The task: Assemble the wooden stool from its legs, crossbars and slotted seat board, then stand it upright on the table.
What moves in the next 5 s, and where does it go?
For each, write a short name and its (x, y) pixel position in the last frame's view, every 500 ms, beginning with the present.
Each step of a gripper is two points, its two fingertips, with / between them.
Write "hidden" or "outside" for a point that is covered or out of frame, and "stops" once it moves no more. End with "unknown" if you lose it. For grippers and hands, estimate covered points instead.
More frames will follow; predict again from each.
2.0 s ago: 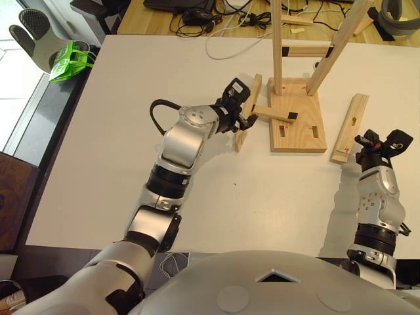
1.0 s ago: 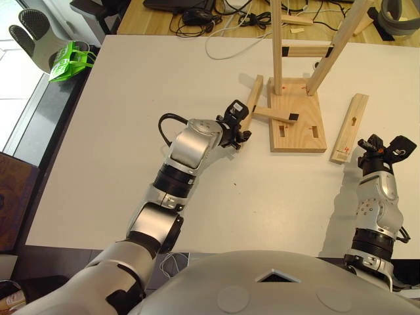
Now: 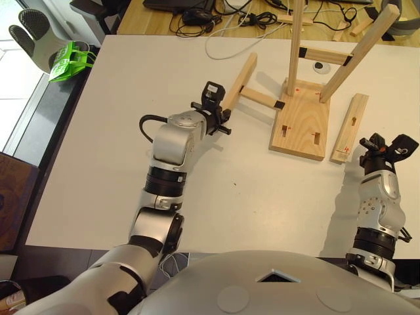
wooden leg marked 3 with crossbar: (246, 92) (218, 50) (203, 16) (242, 14) (263, 17) (265, 18) (276, 20) (284, 43) (263, 62) (245, 67) (242, 69)
left gripper: (222, 110)/(230, 114) (199, 67)/(214, 66) (189, 31)/(209, 27) (226, 28)/(247, 22) (250, 29)/(269, 25) (257, 30)/(276, 26) (207, 43)/(225, 46) (175, 21)/(192, 24) (203, 0)/(217, 0) (230, 0)/(244, 0) (241, 0)/(253, 0)
right gripper: (372, 136)/(377, 134) (362, 60)/(373, 60) (344, 0)/(360, 0) (293, 0)/(311, 0) (269, 0)/(287, 0) (266, 0)/(280, 0) (277, 8)/(289, 8) (278, 53)/(289, 49) (264, 91)/(270, 81) (255, 100)/(260, 86) (251, 101)/(260, 88)

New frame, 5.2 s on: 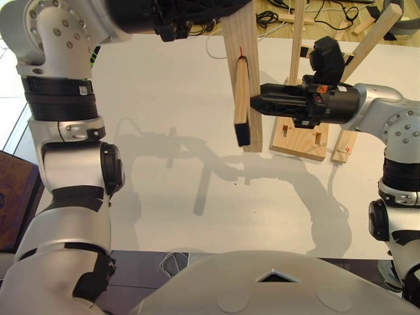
wooden leg marked 3 with crossbar: (242, 69) (243, 66) (245, 55) (248, 46) (255, 44) (259, 57) (263, 78) (262, 77) (263, 78) (266, 79) (268, 78)
wooden seat board with two legs and crossbar: (314, 89) (314, 89) (314, 89) (314, 89) (310, 88) (304, 85) stops
slotted wooden leg marked 4: (350, 128) (350, 128) (350, 128) (348, 127) (335, 121) (322, 116) stops
left gripper: (244, 0)/(255, 0) (245, 0)/(256, 0) (228, 0)/(242, 0) (215, 0)/(232, 0) (222, 0)/(238, 0) (232, 7)/(249, 8) (243, 36)/(261, 39) (244, 34)/(261, 37) (244, 35)/(262, 39) (248, 37)/(265, 40) (250, 36)/(268, 40)
right gripper: (250, 102)/(260, 89) (251, 102)/(260, 84) (301, 137)/(308, 123) (341, 162)/(346, 152) (332, 144)/(335, 141) (319, 146)/(321, 143) (340, 179)/(341, 176) (338, 173)/(340, 170) (336, 168)/(338, 166) (334, 167)/(336, 165) (333, 167)/(335, 165)

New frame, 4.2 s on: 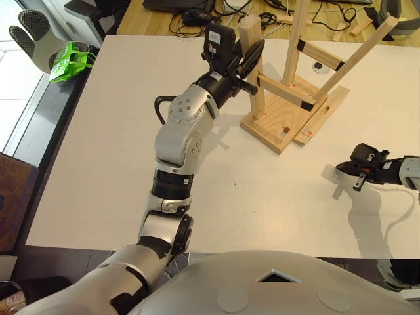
wooden leg marked 3 with crossbar: (264, 79) (267, 79) (269, 78) (271, 77) (271, 78) (271, 79) (272, 83) (274, 88) (273, 88) (272, 89) (276, 92)
wooden seat board with two legs and crossbar: (304, 85) (305, 85) (305, 85) (305, 85) (305, 86) (306, 86) (306, 86) (306, 86) (308, 88) (310, 90) (313, 91)
left gripper: (246, 37)/(264, 41) (249, 37)/(266, 40) (251, 36)/(269, 40) (254, 36)/(271, 39) (254, 37)/(272, 40) (254, 38)/(272, 41) (257, 44)/(274, 47) (261, 50)/(278, 54) (258, 49)/(274, 54) (255, 51)/(272, 56) (259, 56)/(276, 60)
right gripper: (335, 167)/(337, 165) (334, 167)/(336, 165) (332, 167)/(334, 164) (331, 167)/(333, 164) (330, 166)/(332, 163) (329, 164)/(331, 162) (328, 164)/(330, 161) (327, 164)/(329, 162) (327, 165)/(329, 162) stops

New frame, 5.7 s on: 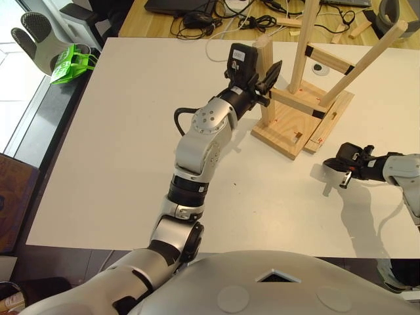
wooden leg marked 3 with crossbar: (276, 91) (277, 92) (282, 95) (288, 101) (291, 104) stops
wooden seat board with two legs and crossbar: (314, 90) (315, 90) (315, 89) (312, 87) (307, 85) stops
slotted wooden leg marked 4: (329, 121) (331, 122) (334, 123) (340, 119) (346, 112) (346, 112) (354, 112) (370, 103) (381, 77) hidden hidden
left gripper: (251, 53)/(282, 61) (255, 18)/(293, 25) (264, 3)/(301, 11) (263, 4)/(298, 12) (245, 0)/(278, 4) (233, 0)/(265, 0) (232, 0)/(263, 0) (222, 0)/(251, 0) (217, 0)/(245, 0) outside outside
right gripper: (323, 163)/(325, 161) (322, 162)/(324, 159) (321, 161)/(323, 158) (334, 154)/(339, 150) (349, 141)/(357, 133) (339, 129)/(343, 123) (350, 140)/(354, 135) (365, 138)/(369, 133) (377, 118)/(381, 112) outside outside

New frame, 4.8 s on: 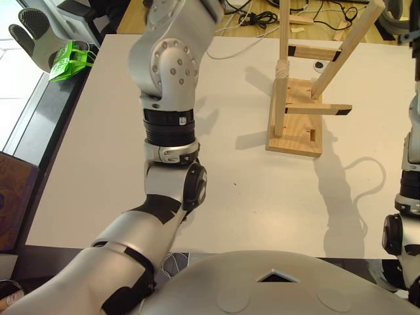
slotted wooden leg marked 4: hidden hidden hidden hidden hidden (235, 1) (248, 2) (249, 3) hidden (263, 1) (297, 2)
left gripper: outside outside outside outside outside (244, 0)/(256, 0) (261, 0)/(276, 0) (264, 0)/(280, 2) outside (284, 0)/(301, 0) (283, 6)/(297, 9)

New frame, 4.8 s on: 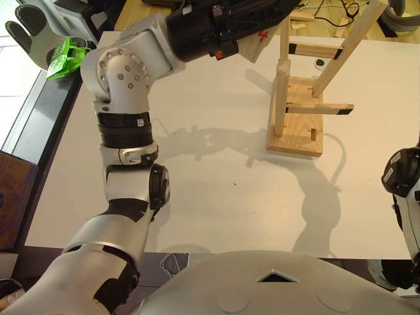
wooden leg marked 3 with crossbar: (291, 104) (291, 104) (299, 107) (310, 111) (302, 112) (296, 112) (299, 113) (311, 115) (320, 117) stops
wooden seat board with two legs and crossbar: (307, 85) (307, 85) (303, 87) (298, 89) (296, 90) (295, 91) (295, 91) (298, 93) (300, 94) stops
slotted wooden leg marked 4: (283, 2) (323, 2) (372, 26) (416, 62) (391, 88) (373, 105) (370, 108) (371, 103) (372, 98) stops
left gripper: (289, 0)/(304, 0) (271, 17)/(283, 28) (282, 47)/(292, 63) (305, 71)/(316, 88) (265, 27)/(281, 31) (246, 10)/(264, 7) (250, 18)/(269, 16) (249, 20)/(268, 18) (248, 18)/(267, 15) (246, 16)/(266, 12) (245, 16)/(265, 14)
right gripper: outside outside outside outside (399, 74)/(407, 73) (395, 82)/(403, 81) (390, 87)/(398, 86) (388, 82)/(395, 82) (383, 80)/(390, 79) (377, 81)/(385, 79) (379, 83)/(387, 82)

